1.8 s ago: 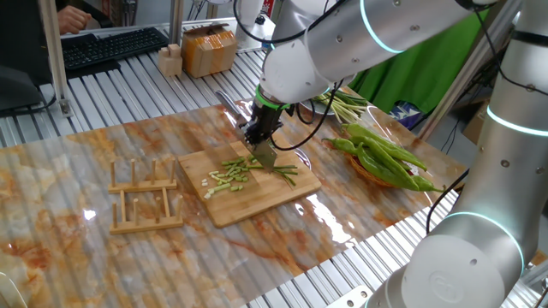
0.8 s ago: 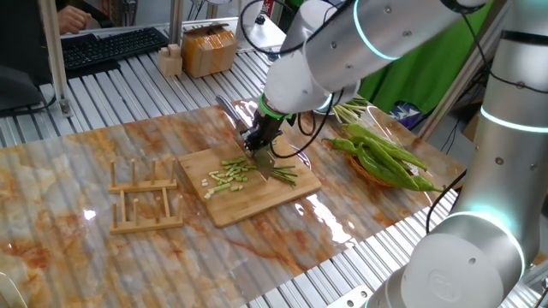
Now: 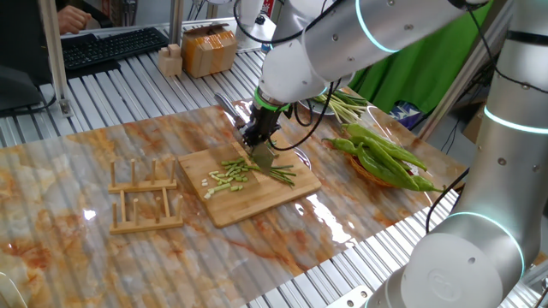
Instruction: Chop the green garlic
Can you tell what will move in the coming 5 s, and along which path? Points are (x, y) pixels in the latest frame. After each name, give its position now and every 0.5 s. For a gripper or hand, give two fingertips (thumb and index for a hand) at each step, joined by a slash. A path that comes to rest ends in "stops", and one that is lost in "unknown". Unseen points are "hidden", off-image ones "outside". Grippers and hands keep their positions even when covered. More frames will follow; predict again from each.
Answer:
steel cleaver: (247, 136) (250, 135) (252, 133) (254, 132) (253, 130) (252, 128) (251, 126) (250, 124) (249, 122) (248, 120) (247, 118)
wooden cutting board: (248, 177) (248, 177) (248, 177) (248, 177) (248, 175) (247, 172) (247, 170) (247, 168) (246, 165) (246, 163) (245, 160)
partly chopped green garlic: (249, 170) (249, 170) (249, 170) (249, 170) (248, 168) (248, 165) (247, 162) (246, 159) (245, 157) (244, 154) (243, 151)
gripper: (250, 150)/(250, 150) (253, 147)/(253, 147) (256, 145)/(256, 145) (257, 146)/(257, 146) (259, 149)/(259, 148) (257, 154)/(257, 154) (256, 155)/(256, 154) (254, 152)/(254, 151) (250, 147)/(250, 147) (247, 139)/(247, 139) (243, 131)/(244, 131)

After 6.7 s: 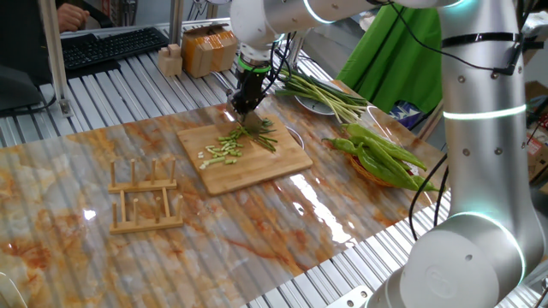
steel cleaver: (243, 111) (242, 113) (245, 128) (251, 131) (253, 133) (252, 131) (254, 121) (257, 110) (260, 97) (257, 99) (252, 106)
wooden cutting board: (244, 152) (244, 152) (244, 152) (244, 152) (244, 152) (244, 152) (245, 153) (245, 153) (247, 157) (246, 163) (244, 167)
partly chopped green garlic: (241, 142) (241, 142) (241, 142) (241, 142) (241, 142) (241, 142) (241, 142) (241, 142) (242, 147) (241, 153) (240, 157)
human hand: (88, 14)/(83, 25) (88, 14)/(83, 25) (88, 14)/(83, 25) (89, 15)/(83, 26) (127, 49)/(124, 62) (172, 90)/(172, 105) (183, 104)/(187, 120) (195, 118)/(201, 135) (197, 127)/(204, 145) (193, 135)/(200, 155) (214, 134)/(219, 152)
gripper: (242, 119)/(242, 119) (242, 125)/(243, 124) (248, 141)/(249, 141) (257, 149)/(257, 149) (253, 143)/(253, 143) (249, 147)/(249, 147) (252, 139)/(253, 138) (259, 124)/(259, 124) (265, 105)/(265, 105) (258, 114)/(258, 114) (255, 120)/(255, 120)

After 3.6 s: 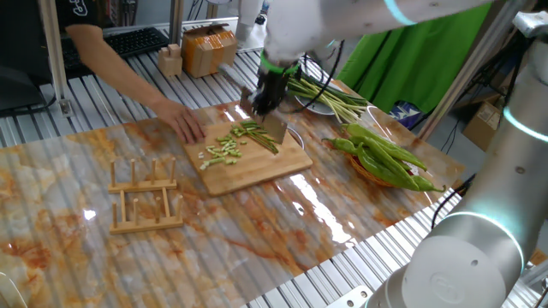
steel cleaver: (258, 108) (261, 94) (255, 101) (252, 106) (252, 100) (251, 98) (248, 102) (250, 100) (251, 100) (249, 101) (247, 102)
wooden cutting board: (245, 153) (247, 157) (245, 164) stops
partly chopped green garlic: (241, 142) (242, 148) (241, 155) (240, 157) (239, 159) (238, 161) stops
human hand: (198, 121)/(204, 138) (196, 129)/(204, 147) (193, 137)/(199, 157) (225, 132)/(230, 147) (251, 134)/(255, 145) (255, 141)/(259, 152) (256, 141)/(260, 151) (254, 140)/(259, 150) (251, 132)/(253, 142) (229, 98)/(229, 103) (190, 51)/(195, 47)
gripper: (260, 120)/(260, 120) (264, 104)/(265, 104) (257, 117)/(257, 117) (255, 120)/(255, 119) (257, 110)/(257, 110) (252, 111)/(252, 111) (249, 117)/(249, 117) stops

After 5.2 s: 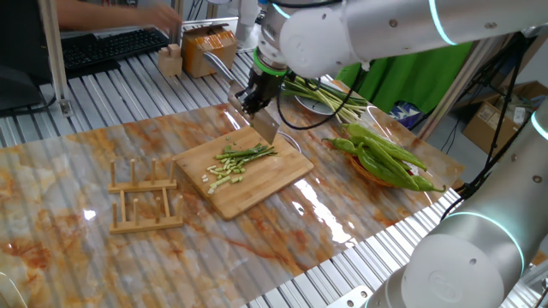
steel cleaver: (246, 103) (231, 107) (224, 116) (224, 117) (229, 115) (236, 116) (239, 120) (241, 123) (241, 128) (241, 133) (241, 135)
human hand: (175, 32)/(181, 25) outside (65, 5)/(62, 10) (67, 4)/(63, 10) (69, 12)/(67, 21) stops
gripper: (248, 116)/(248, 116) (234, 118)/(234, 118) (227, 127)/(228, 127) (228, 129)/(229, 129) (234, 126)/(234, 126) (238, 128)/(238, 128) (241, 133)/(241, 133) (243, 136)/(243, 136) (244, 139)/(244, 139) (243, 145)/(243, 145) (243, 146)/(243, 146)

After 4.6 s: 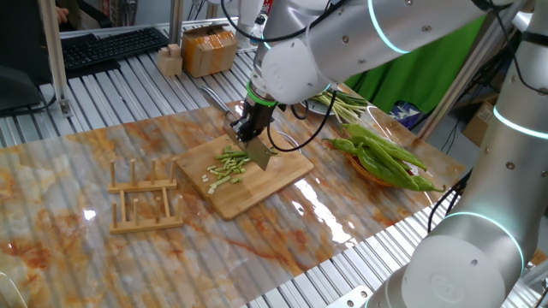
gripper: (243, 145)/(243, 145) (243, 146)/(243, 146) (242, 152)/(242, 152) (241, 155)/(241, 155) (240, 153)/(240, 153) (242, 150)/(242, 149) (241, 156)/(241, 156) (238, 155)/(239, 155) (237, 154)/(237, 154) (239, 150)/(240, 150) (236, 155)/(237, 155)

